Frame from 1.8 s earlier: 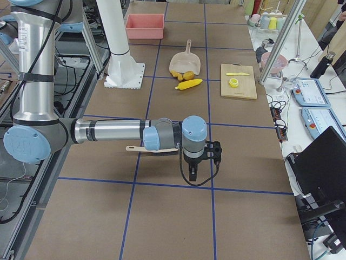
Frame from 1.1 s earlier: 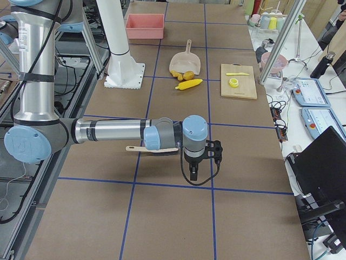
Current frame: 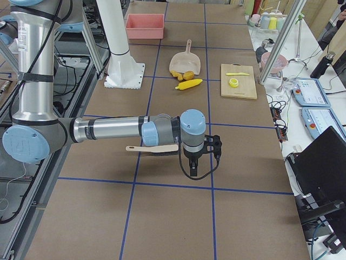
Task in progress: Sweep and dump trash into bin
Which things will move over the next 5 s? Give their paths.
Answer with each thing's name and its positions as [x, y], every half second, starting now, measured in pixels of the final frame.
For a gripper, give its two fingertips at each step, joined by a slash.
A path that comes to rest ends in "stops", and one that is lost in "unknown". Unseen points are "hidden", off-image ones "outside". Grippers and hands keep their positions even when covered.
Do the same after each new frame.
robot's right gripper: [193, 154]/[194, 173] [190, 143]/[190, 161] [178, 134]/[178, 150] [160, 130]/[162, 145] [151, 133]/[153, 148] [147, 137]/[149, 152] [141, 137]/[143, 151] [139, 142]/[140, 156] [139, 144]/[140, 158] [140, 145]/[140, 158] [138, 144]/[138, 157]

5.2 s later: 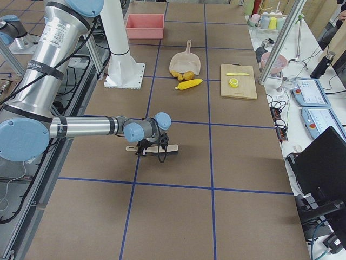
beige hand brush with black bristles: [155, 149] [158, 143] [173, 129] [189, 114] [193, 107] [197, 100] [198, 95] [193, 93] [188, 91] [189, 88] [189, 85]
robot's left gripper: outside outside outside outside [199, 11]/[193, 15] [199, 21]/[191, 24] [194, 31]/[184, 33] [192, 35]/[181, 36] [193, 39]/[183, 40] [195, 42]/[185, 42] [197, 45]/[186, 45]
robot's right gripper: [137, 147]/[137, 155] [138, 147]/[138, 151] [152, 131]/[152, 135] [174, 115]/[174, 119] [182, 105]/[182, 108] [182, 96]/[182, 100] [180, 88]/[180, 92] [174, 86]/[174, 89] [168, 88]/[168, 91] [170, 86]/[170, 89] [174, 81]/[174, 84]

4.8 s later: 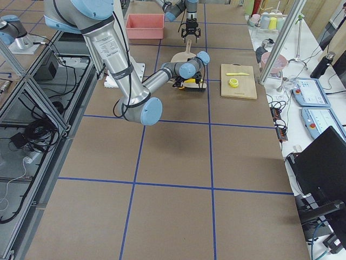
beige hand brush with black bristles: [190, 86] [187, 84] [185, 82] [183, 79] [181, 76] [180, 73] [179, 72] [179, 70] [180, 74] [182, 78] [181, 74]
yellow corn cob: [189, 81] [188, 79] [188, 77] [188, 76] [188, 74] [188, 73] [188, 72] [188, 71] [188, 70] stops
robot's right gripper: [173, 84]/[173, 87] [172, 78]/[172, 81] [166, 80]/[166, 83] [160, 78]/[160, 81] [162, 75]/[162, 78] [163, 71]/[163, 74] [162, 67]/[162, 70] [162, 63]/[162, 66] [162, 70]/[161, 73] [164, 76]/[164, 80] [166, 72]/[166, 75]

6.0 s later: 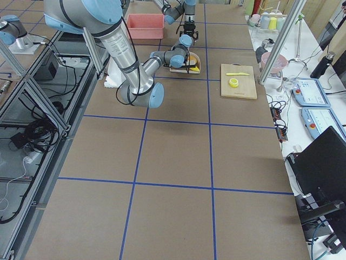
beige hand brush with black bristles: [181, 66] [180, 68] [178, 70] [177, 74] [176, 83] [176, 92] [174, 103] [171, 121] [167, 125] [163, 127] [160, 129]
beige dustpan: [185, 61] [185, 60] [185, 60] [186, 59] [188, 56] [190, 52] [190, 47] [186, 36] [180, 26] [174, 15] [167, 6]
yellow corn cob: [189, 65] [189, 65] [189, 65] [190, 64] [191, 60] [193, 57] [193, 51] [189, 40] [183, 28] [177, 17] [170, 8]
brown potato: [191, 60] [192, 60] [192, 60] [192, 59] [194, 55] [196, 52] [196, 46] [191, 35] [184, 24] [178, 13] [170, 4]
tan ginger root: hidden hidden hidden hidden hidden hidden [183, 52] [178, 41] [173, 30] [167, 19] [160, 10]
robot's left gripper: [194, 46]/[184, 46] [194, 46]/[184, 46] [193, 47]/[184, 47] [190, 47]/[187, 47] [191, 47]/[187, 47] [192, 43]/[188, 43] [191, 37]/[187, 37] [184, 28]/[180, 28] [178, 17]/[175, 17] [170, 10]/[167, 10] [159, 3]/[156, 4]
robot's right gripper: [164, 64]/[164, 66] [163, 64]/[162, 67] [159, 66]/[159, 70] [159, 71]/[158, 74] [160, 78]/[159, 81] [159, 87]/[158, 90] [156, 103]/[156, 106] [152, 121]/[152, 125] [148, 127]/[148, 131] [144, 127]/[143, 131] [142, 127]/[141, 131]

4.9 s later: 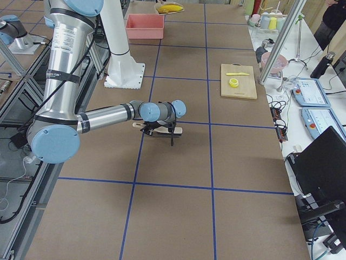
beige dustpan: [169, 6] [159, 5] [149, 4] [146, 5] [144, 6] stops
yellow corn cob: [171, 8] [161, 7] [151, 6] [148, 7] [145, 8] [145, 10] [145, 11] [144, 16] [141, 26] [139, 28] [139, 28]
brown potato: [172, 4] [161, 3] [152, 2] [149, 3] [146, 4] [147, 5] [147, 6] [149, 11] [151, 19] [153, 25] [153, 25]
tan ginger root: [162, 10] [152, 9] [142, 7] [139, 9] [137, 11] [137, 12] [138, 13] [138, 14] hidden hidden hidden
robot's left gripper: [161, 4]/[158, 5] outside/[146, 0] outside outside outside outside outside outside stops
robot's right gripper: [142, 127]/[141, 131] [142, 128]/[142, 132] [144, 127]/[144, 131] [145, 123]/[144, 132] [147, 120]/[145, 134] [152, 120]/[150, 134] [173, 123]/[172, 138] [191, 132]/[191, 146] [201, 144]/[199, 159] [205, 146]/[203, 163] [201, 146]/[197, 163]

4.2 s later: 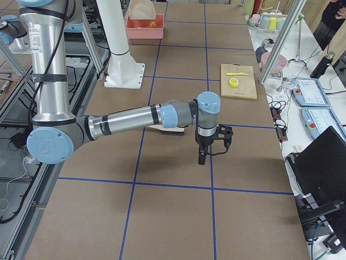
beige dustpan: [142, 7] [143, 7] [144, 7] [155, 14] [165, 20] [176, 27] [185, 38] [191, 49] [194, 57] [191, 59] [189, 61]
robot's left gripper: outside outside outside outside [165, 4]/[161, 4] [178, 17]/[174, 18] [192, 30]/[188, 30] [198, 42]/[194, 42] [197, 45]/[193, 45] [195, 47]/[191, 47] [194, 48]/[190, 48]
robot's right gripper: [204, 147]/[202, 163] [203, 146]/[200, 163] [200, 147]/[196, 164] [198, 151]/[193, 168] [197, 152]/[193, 169] [198, 152]/[193, 169] [199, 155]/[195, 173] [200, 158]/[197, 175] [198, 156]/[197, 174] [194, 152]/[193, 170] [189, 153]/[188, 171]

